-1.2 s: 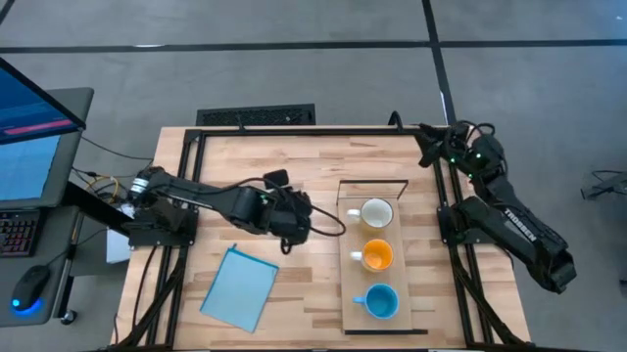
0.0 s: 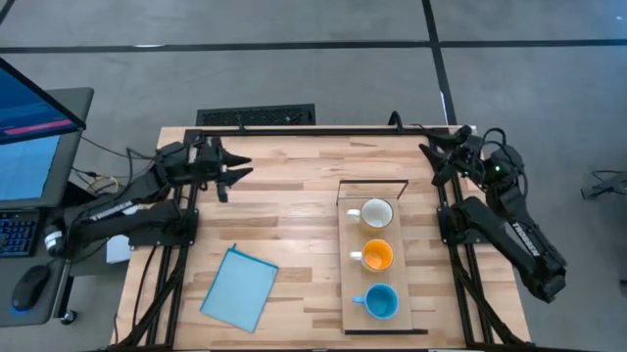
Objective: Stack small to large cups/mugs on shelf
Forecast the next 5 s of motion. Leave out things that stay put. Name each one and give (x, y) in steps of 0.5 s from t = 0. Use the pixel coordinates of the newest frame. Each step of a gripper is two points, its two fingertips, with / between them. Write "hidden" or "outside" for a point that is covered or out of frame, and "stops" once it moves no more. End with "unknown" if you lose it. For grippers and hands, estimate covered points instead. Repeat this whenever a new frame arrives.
robot's left gripper: (253, 160)/(255, 168) (246, 163)/(247, 171) (244, 164)/(246, 171) (242, 166)/(244, 173) (241, 165)/(244, 172) (235, 166)/(238, 173) stops
robot's right gripper: (422, 142)/(428, 131) (426, 149)/(431, 139) (427, 147)/(433, 137) (418, 148)/(424, 139) (416, 150)/(421, 140) (415, 150)/(420, 141) (406, 157)/(412, 149) stops

